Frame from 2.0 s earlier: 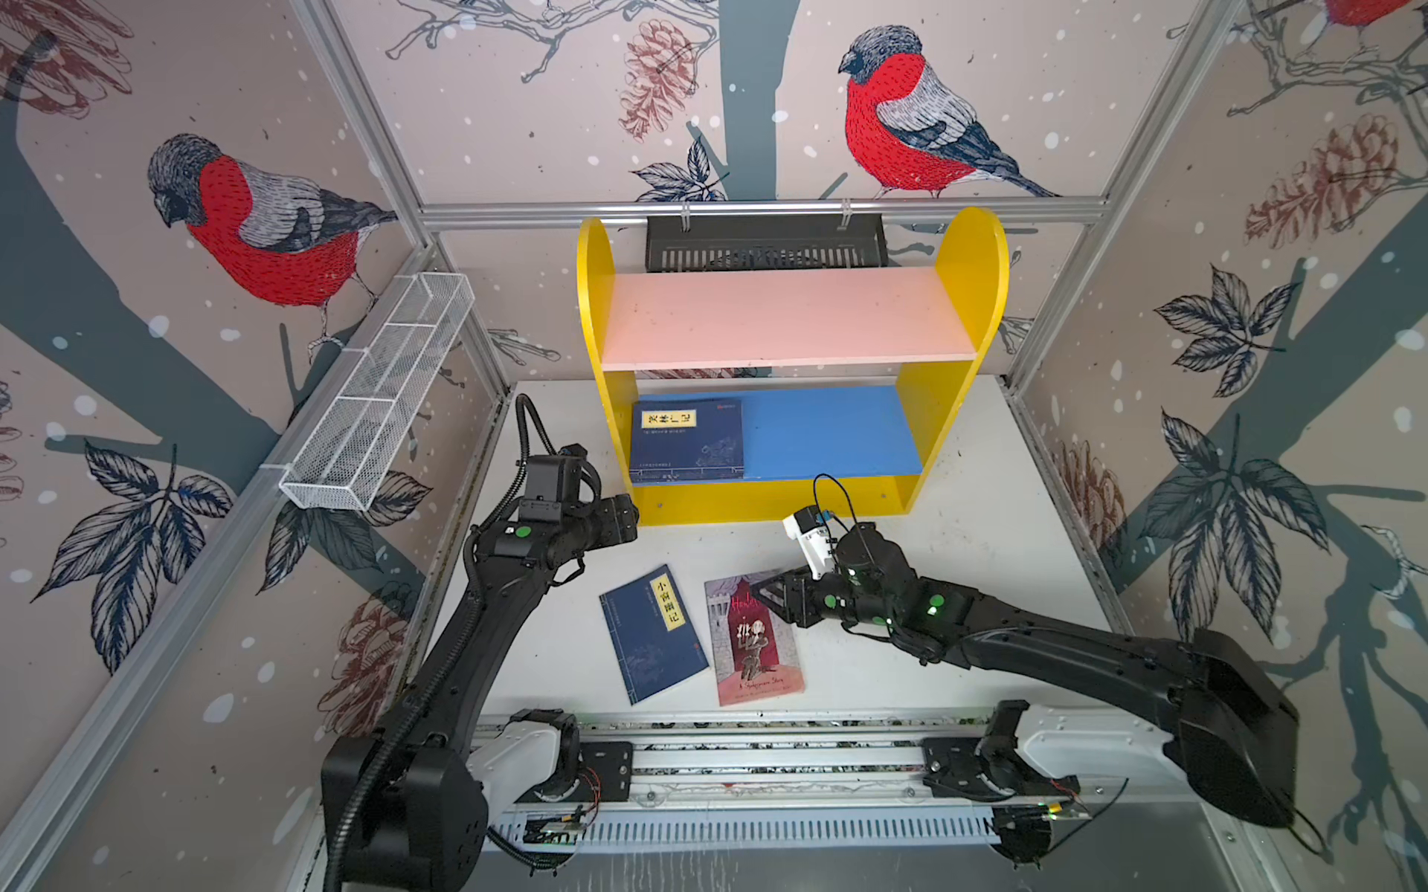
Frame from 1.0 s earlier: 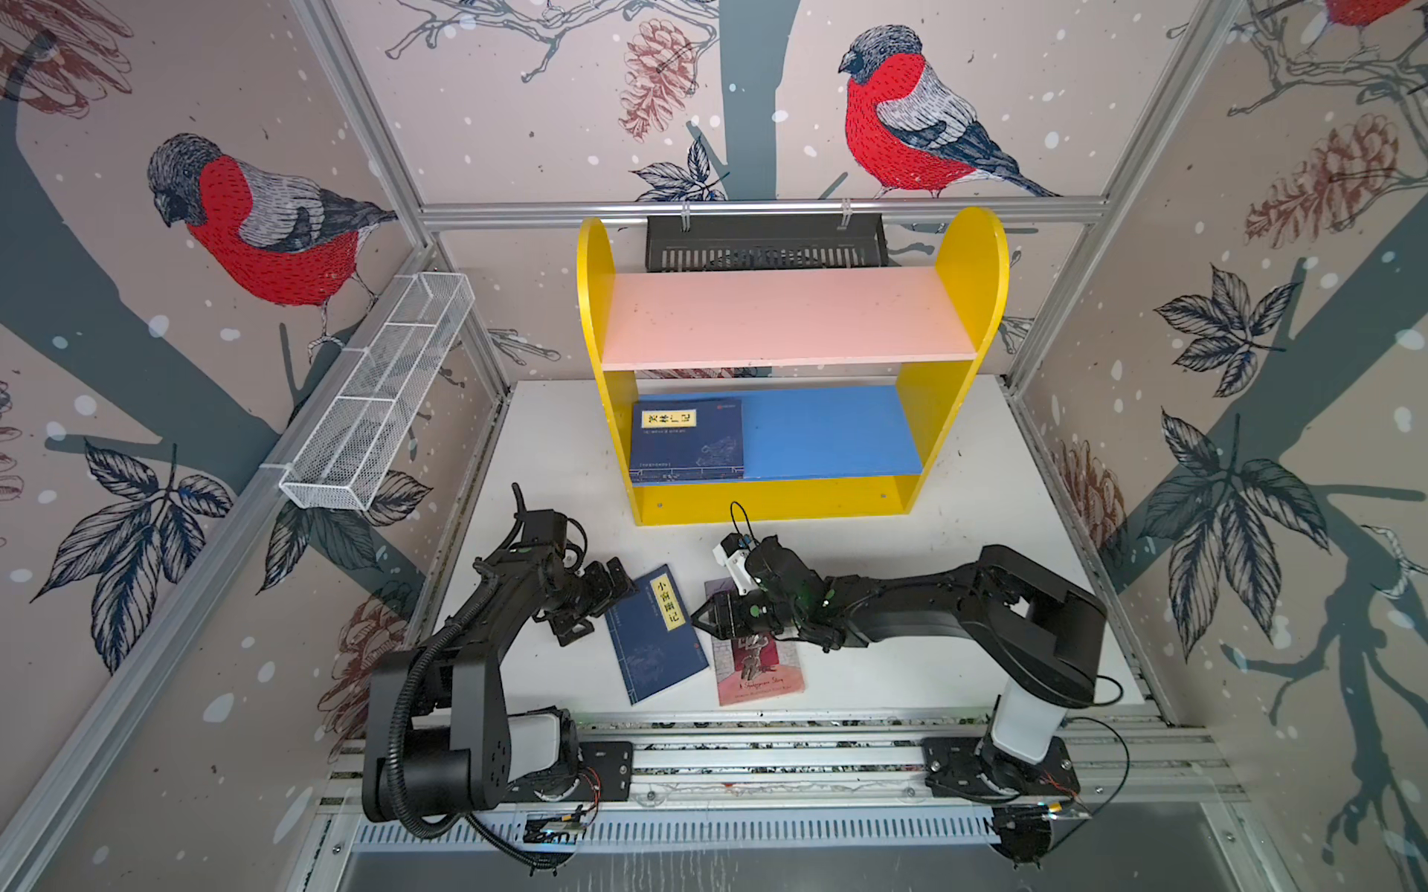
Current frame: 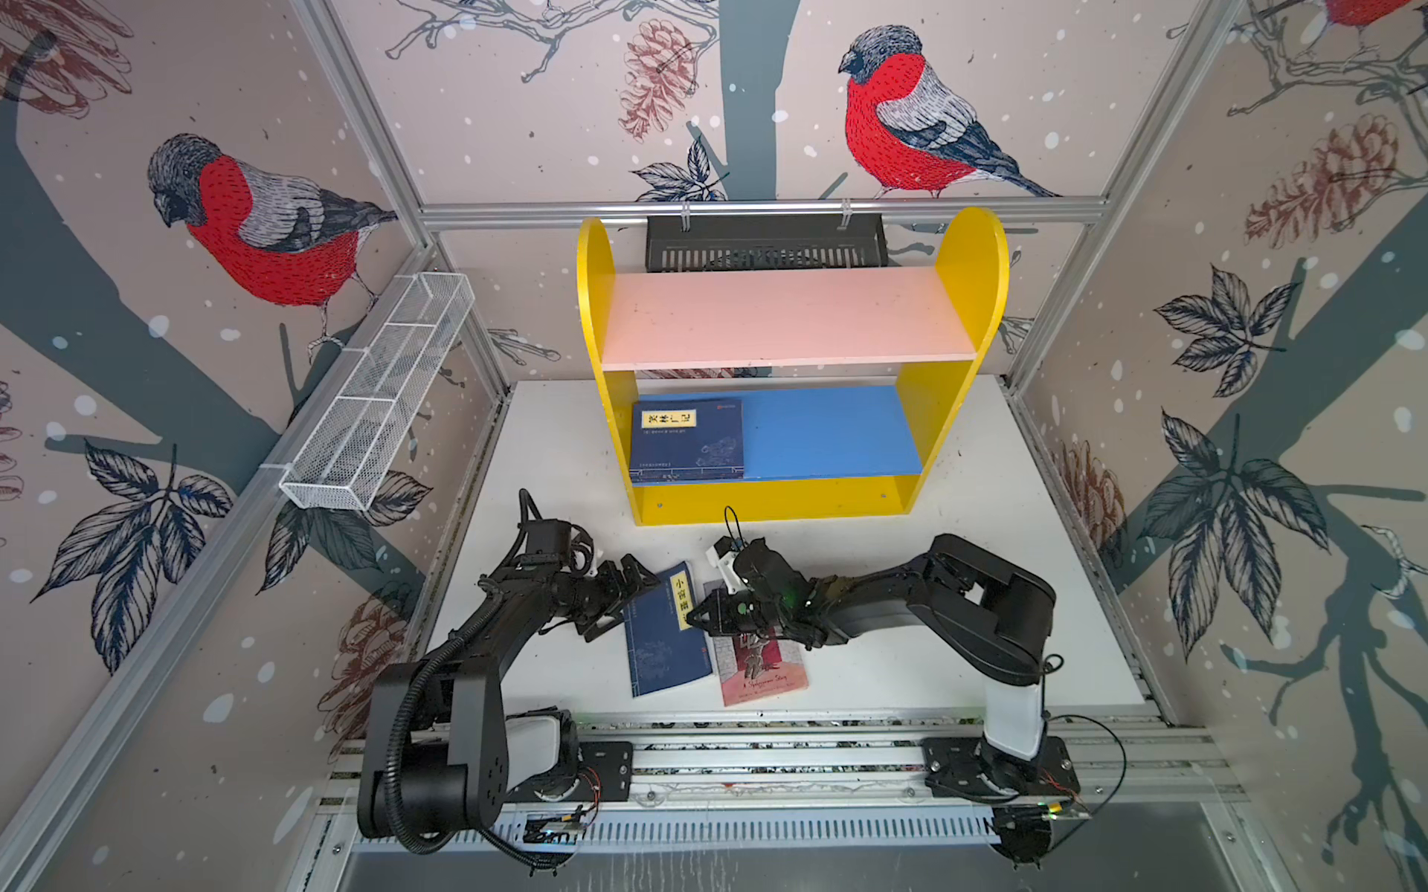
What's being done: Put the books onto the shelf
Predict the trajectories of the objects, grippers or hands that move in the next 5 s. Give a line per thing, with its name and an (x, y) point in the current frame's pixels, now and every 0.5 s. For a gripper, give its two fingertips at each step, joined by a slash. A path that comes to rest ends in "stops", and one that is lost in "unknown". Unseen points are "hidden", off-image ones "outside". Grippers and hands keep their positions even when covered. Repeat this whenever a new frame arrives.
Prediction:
dark blue book with yellow label: (667, 629) (680, 606) (703, 576) (725, 553) (715, 554) (710, 535) (706, 502) (705, 491) (713, 483) (746, 479) (777, 503)
robot's left gripper: (625, 616)/(659, 583) (605, 549)/(641, 522) (638, 539)/(659, 516) (672, 537)/(684, 522) (691, 534)/(691, 533) (689, 514)/(690, 514) (681, 487)/(681, 485) (677, 479)/(677, 477) (677, 480)/(677, 478) (679, 480)/(683, 470) (690, 507)/(696, 505)
robot's right gripper: (690, 620)/(691, 620) (693, 596)/(695, 596) (732, 563)/(734, 562) (748, 537)/(749, 537) (738, 540)/(739, 539) (781, 518)/(791, 515) (769, 575)/(779, 570) (748, 544)/(756, 542) (730, 518)/(734, 518) (784, 491)/(785, 491) (818, 525)/(818, 524)

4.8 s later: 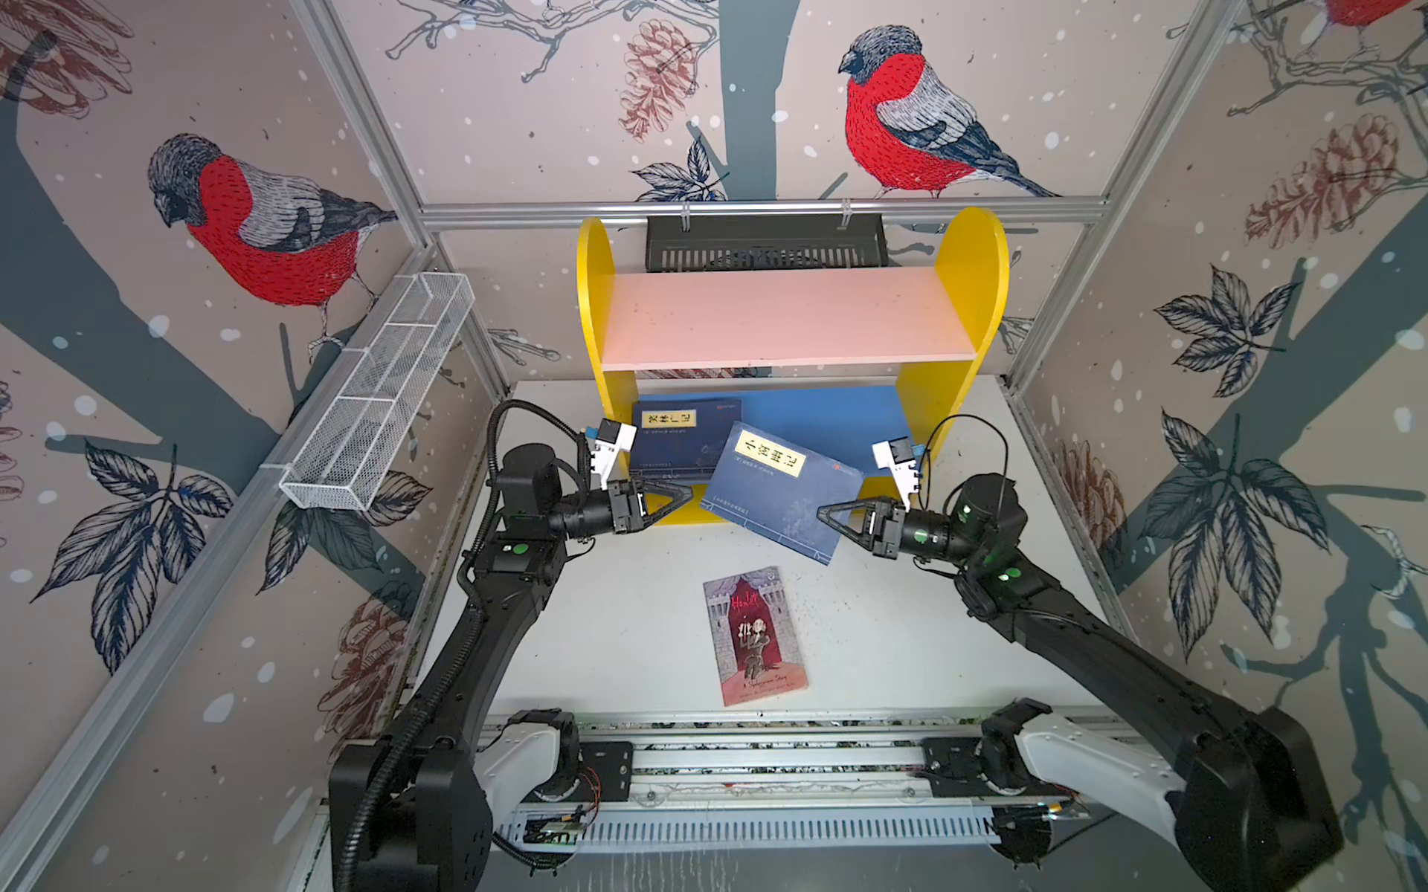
dark blue book with yellow label: (783, 491) (764, 524) (747, 523) (742, 512) (741, 488) (747, 449) (715, 436) (690, 435) stops
robot's left gripper: (683, 496)/(690, 493) (705, 522)/(707, 521) (706, 522)/(706, 522) (700, 509)/(700, 509) (695, 506)/(697, 504) (654, 482)/(673, 484) (649, 485)/(669, 487) (646, 479)/(667, 481) (642, 478)/(664, 479) (619, 488)/(644, 493) (615, 510)/(645, 515)
robot's right gripper: (818, 512)/(818, 512) (806, 535)/(806, 534) (787, 529)/(787, 526) (796, 541)/(795, 539) (784, 531)/(784, 531) (791, 477)/(792, 478) (754, 455)/(755, 456) (725, 451)/(727, 453) (722, 446)/(733, 452) (726, 445)/(738, 450) (735, 445)/(743, 448)

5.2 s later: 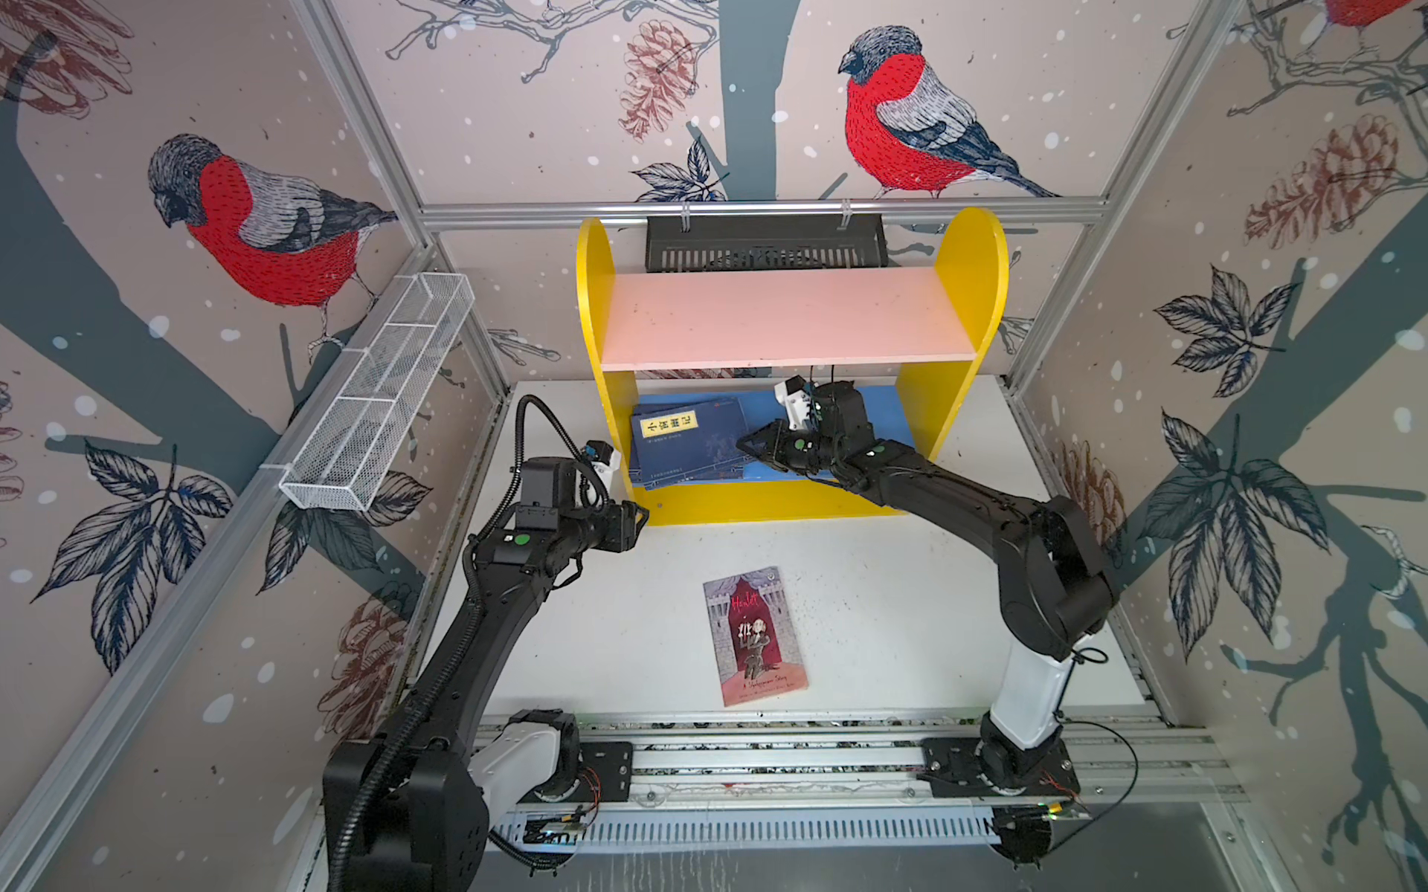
robot's left gripper: (618, 510)/(647, 513) (610, 504)/(638, 506) (606, 502)/(634, 504) (605, 501)/(633, 503) (605, 499)/(633, 501) (602, 502)/(634, 508) (603, 491)/(634, 498) stops

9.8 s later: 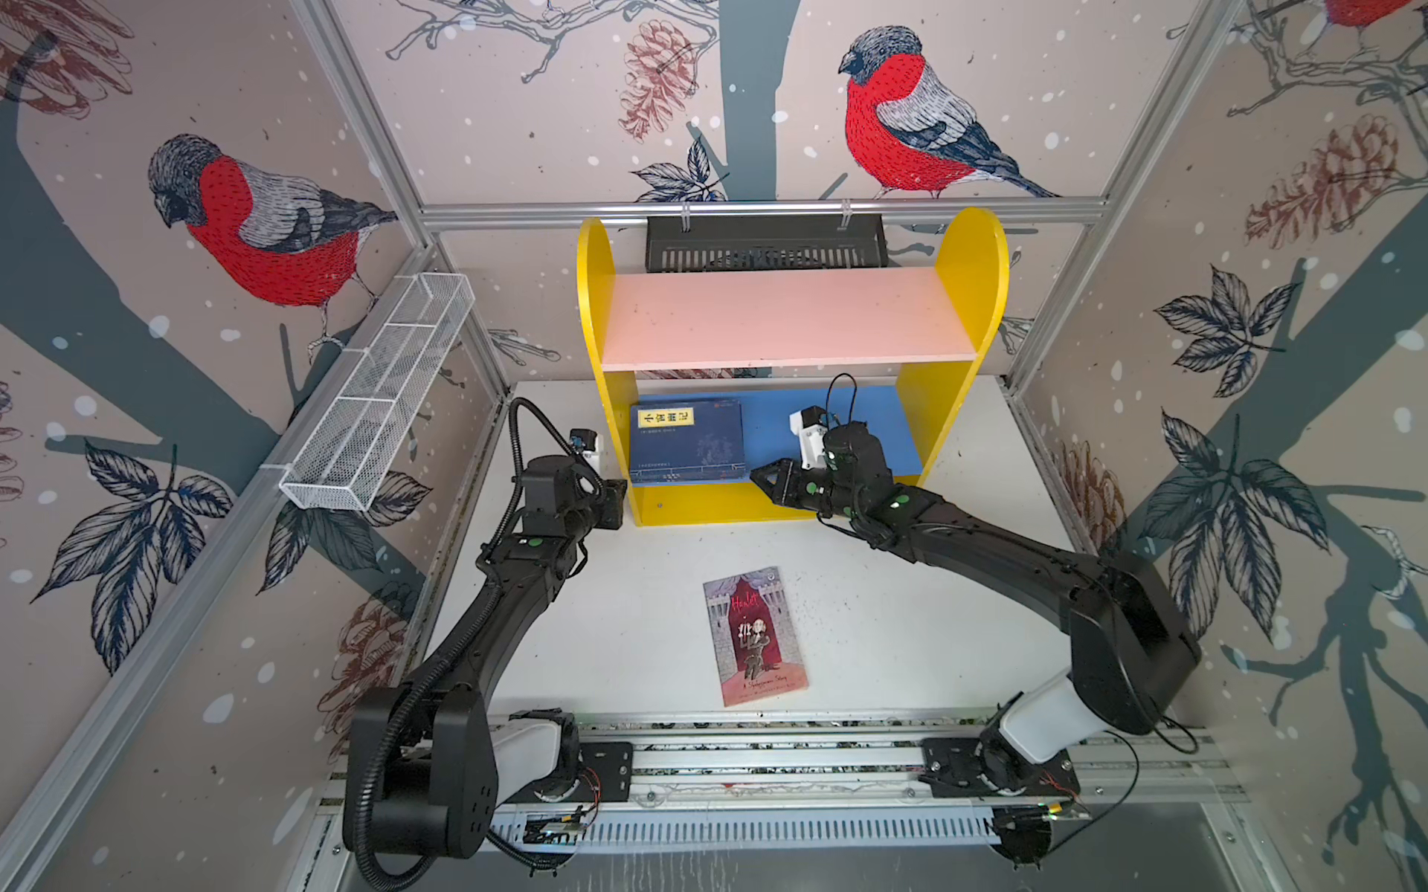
robot's left gripper: (604, 481)/(626, 483) (609, 482)/(630, 484) (609, 482)/(630, 484) (608, 482)/(630, 484) (608, 482)/(630, 484) (612, 485)/(635, 488) (638, 512)/(659, 516) (665, 561)/(684, 552) (674, 606)/(695, 587) (681, 626)/(703, 606) (699, 635)/(719, 621)
robot's right gripper: (752, 474)/(758, 475) (752, 462)/(758, 464) (744, 462)/(750, 464) (741, 462)/(746, 464) (738, 463)/(745, 464) (758, 464)/(766, 466) (795, 563)/(810, 564) (811, 609)/(833, 614) (794, 628)/(817, 633) (793, 634)/(815, 639) (786, 634)/(804, 640)

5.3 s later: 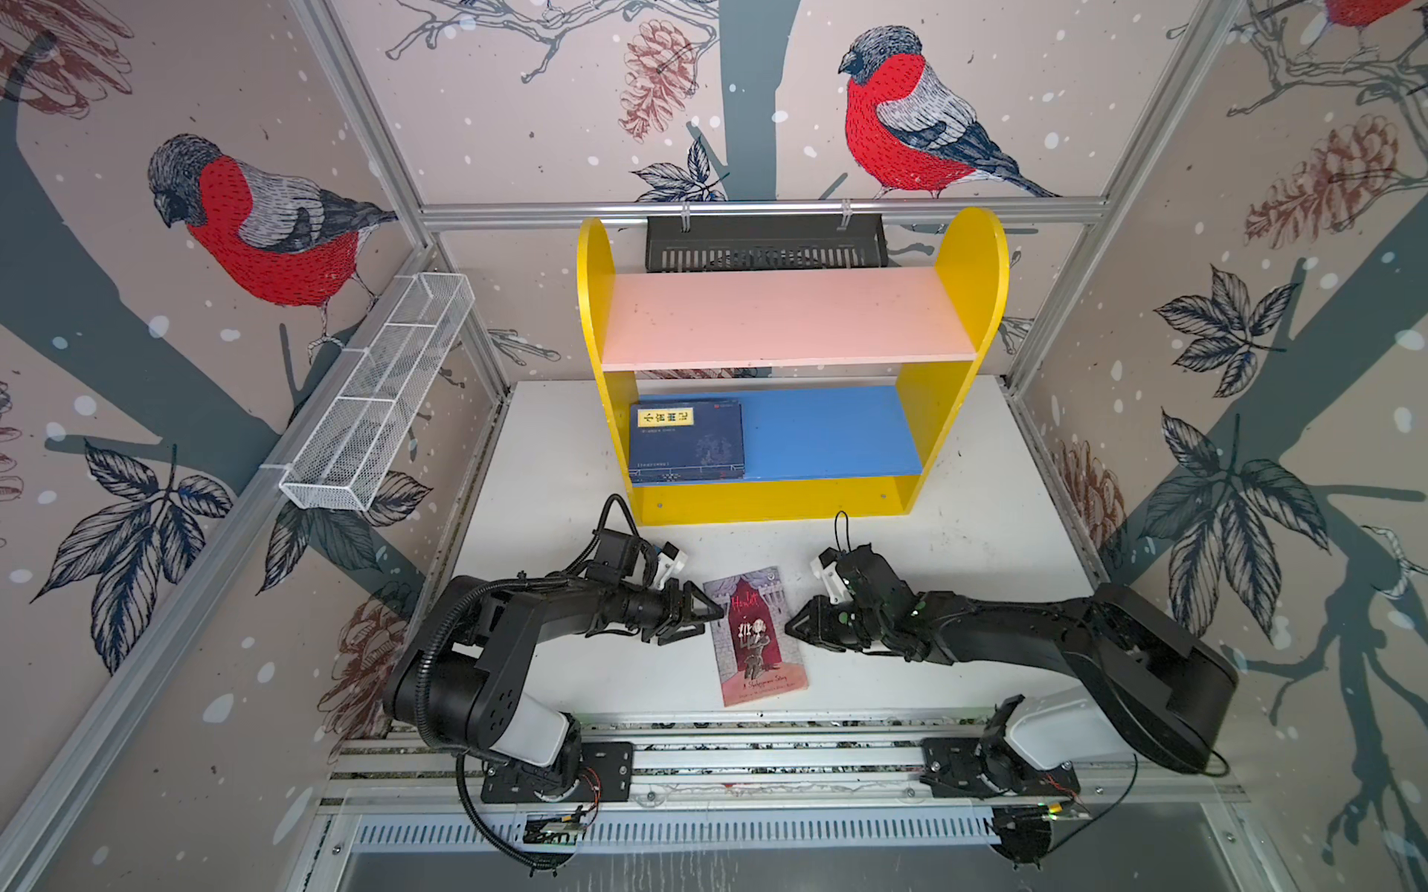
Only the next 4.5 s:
pink illustrated book: (754, 636) (752, 632) (752, 629) (750, 629) (755, 603) (752, 591) (746, 575) (745, 505) (733, 420) (720, 385)
robot's left gripper: (705, 628)/(722, 615) (707, 625)/(724, 611) (707, 622)/(724, 609) (707, 619)/(725, 607) (680, 577)/(701, 571) (705, 574)/(713, 566) (721, 563)/(721, 563) (721, 513)/(721, 513) (701, 398)/(701, 398) (688, 388)/(688, 388)
robot's right gripper: (787, 629)/(796, 632) (786, 619)/(787, 619) (780, 619)/(792, 623) (777, 622)/(778, 622) (780, 596)/(782, 596) (783, 578)/(784, 578) (768, 568)/(777, 565) (849, 522)/(857, 516) (802, 518)/(802, 500) (752, 472)/(758, 457)

